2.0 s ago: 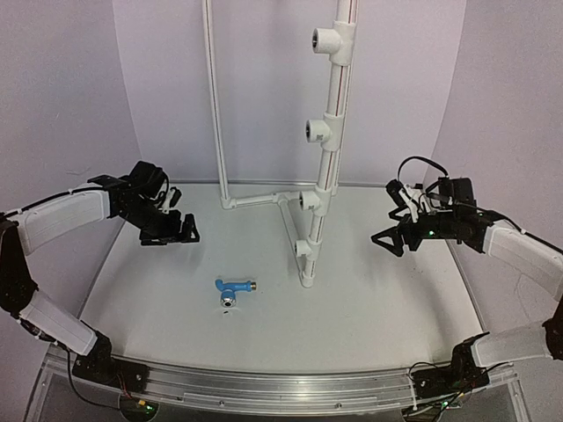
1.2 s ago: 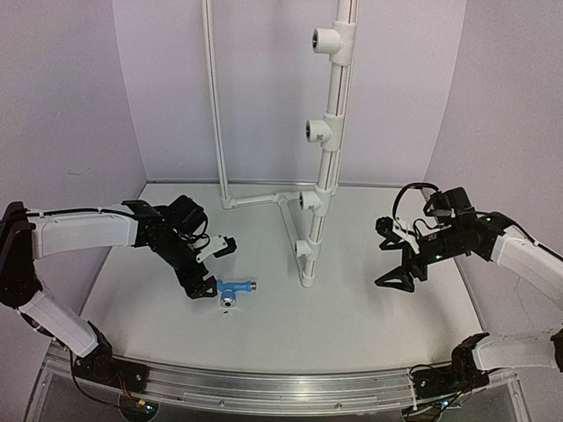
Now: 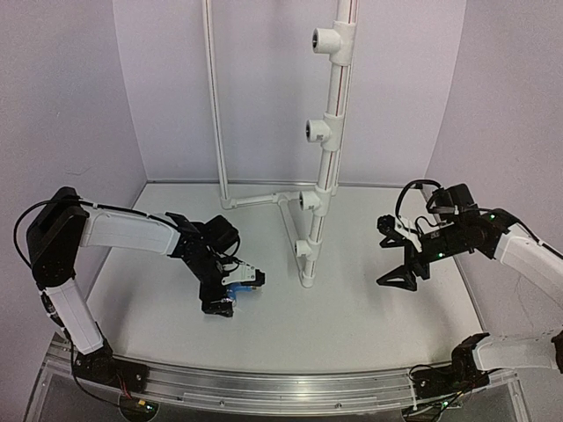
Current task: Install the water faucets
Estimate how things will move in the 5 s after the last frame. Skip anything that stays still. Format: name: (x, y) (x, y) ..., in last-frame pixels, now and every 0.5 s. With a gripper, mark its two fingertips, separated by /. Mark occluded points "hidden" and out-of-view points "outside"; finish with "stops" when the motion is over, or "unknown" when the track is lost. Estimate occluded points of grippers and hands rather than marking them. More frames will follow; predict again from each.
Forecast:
blue faucet: (233, 290) (235, 291) (249, 284) (269, 282) (283, 292) (291, 303) (292, 302) (300, 277) (309, 250) (304, 251) (297, 255)
left gripper: (230, 316)/(233, 295) (235, 315)/(236, 296) (250, 306)/(250, 291) (268, 305)/(268, 285) (280, 316)/(282, 288) (285, 328)/(288, 299) (289, 326)/(290, 297) (273, 295)/(268, 259) (256, 262)/(245, 219) (283, 301)/(276, 262) (293, 281)/(286, 253)
right gripper: (377, 283)/(377, 280) (377, 283)/(377, 280) (386, 276)/(383, 245) (378, 274)/(371, 231) (333, 295)/(322, 254) (314, 300)/(302, 268) (307, 302)/(297, 283) (314, 283)/(308, 266) (321, 264)/(319, 247) (316, 270)/(315, 253) (310, 275)/(310, 259)

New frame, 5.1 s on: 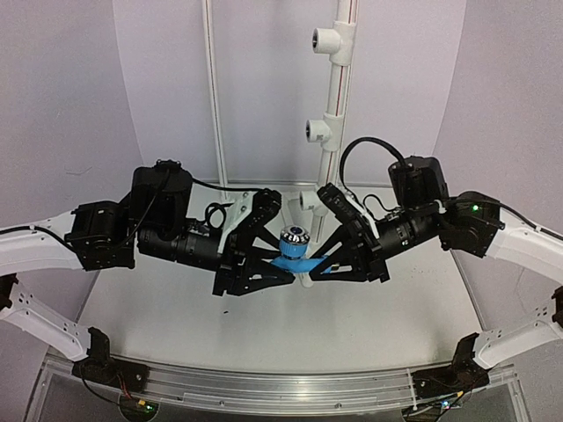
blue faucet: (296, 256) (292, 251) (290, 247) (283, 238) (255, 198) (255, 199) (256, 199) (256, 198) (258, 201) (263, 201) (265, 195)
left gripper: (295, 279)/(287, 252) (298, 268)/(291, 250) (300, 263)/(293, 247) (294, 252)/(288, 239) (265, 206)/(263, 202) (264, 206)/(263, 201) (264, 204)/(263, 200) (264, 202)/(263, 199) (265, 205)/(264, 205) (269, 204)/(268, 208) (273, 197)/(271, 204)
right gripper: (310, 276)/(309, 260) (305, 271)/(305, 256) (301, 266)/(301, 250) (309, 260)/(307, 234) (328, 222)/(334, 190) (325, 210)/(332, 181) (325, 207)/(329, 181) (323, 202)/(327, 178) (317, 184)/(329, 160) (314, 173)/(324, 155) (313, 171)/(314, 160)

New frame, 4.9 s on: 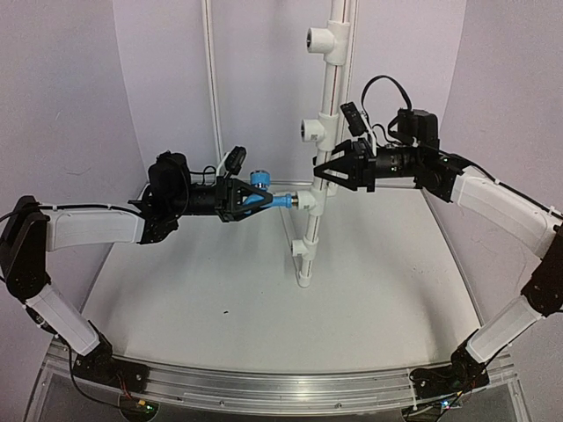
blue faucet: (265, 195) (267, 193) (268, 195) (276, 197) (286, 199) (296, 203) (305, 208) (307, 210) (302, 213) (289, 218) (274, 215)
white pipe frame with fittings: (300, 133) (300, 133) (303, 133) (308, 133) (315, 134) (317, 133) (318, 131) (318, 131) (318, 131) (313, 134) (310, 135)
left gripper: (273, 198)/(271, 204) (274, 194)/(273, 201) (277, 201)/(275, 200) (284, 206)/(282, 199) (293, 209)/(289, 199) (299, 212)/(293, 201) (303, 214)/(296, 204) (302, 204)/(296, 214) (302, 205)/(292, 219) (288, 223)/(281, 217) (282, 226)/(274, 214)
right gripper: (313, 171)/(314, 160) (313, 170)/(314, 159) (317, 168)/(317, 158) (324, 169)/(324, 158) (332, 170)/(333, 160) (335, 170)/(336, 159) (338, 169)/(339, 158) (336, 165)/(338, 155) (335, 163)/(337, 154) (329, 170)/(329, 159) (325, 172)/(325, 161)

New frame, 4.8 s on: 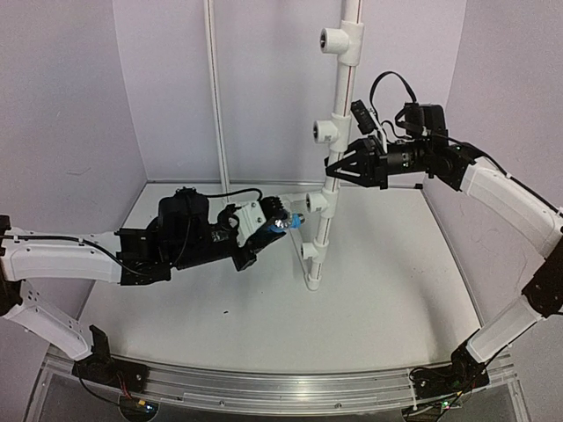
blue faucet: (279, 219) (268, 209) (270, 204) (274, 202) (276, 200) (277, 199) (279, 198) (280, 200) (283, 200) (286, 199) (288, 200)
left gripper: (285, 232)/(274, 216) (277, 216)/(272, 211) (280, 208)/(277, 212) (283, 203)/(280, 211) (285, 201)/(281, 210) (287, 200)/(282, 209) (289, 199)/(284, 206) (290, 203)/(286, 204) (293, 207)/(290, 202) (296, 209)/(291, 199) (295, 212)/(289, 197)

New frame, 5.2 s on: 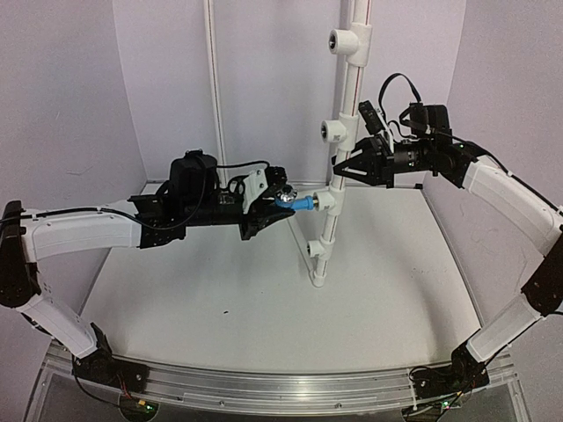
blue faucet: (289, 201) (291, 207) (287, 212) (281, 213) stops
left gripper: (295, 213)/(289, 197) (293, 208)/(288, 203) (291, 198)/(283, 217) (281, 197)/(274, 229) (256, 191)/(243, 206) (237, 195)/(206, 171) (259, 207)/(244, 208) (279, 214)/(268, 214) (287, 219)/(279, 215) (286, 220)/(279, 210) (285, 218)/(278, 204)

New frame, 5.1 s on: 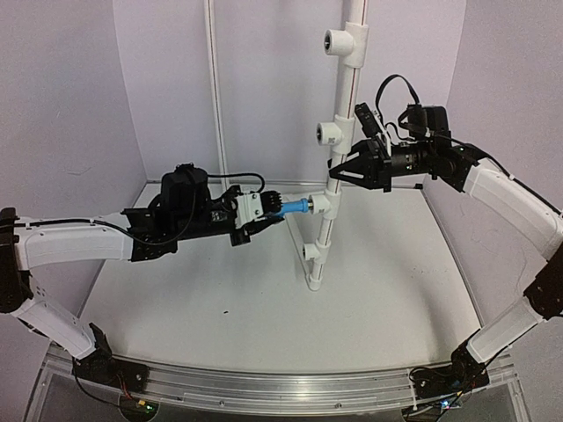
left gripper: (284, 218)/(278, 202) (274, 211)/(271, 220) (261, 205)/(261, 234) (238, 219)/(219, 189) (268, 193)/(254, 203) (283, 200)/(278, 215) (282, 204)/(277, 203) (279, 211)/(273, 205) (281, 221)/(274, 195) (290, 227)/(282, 189) (296, 216)/(287, 184)

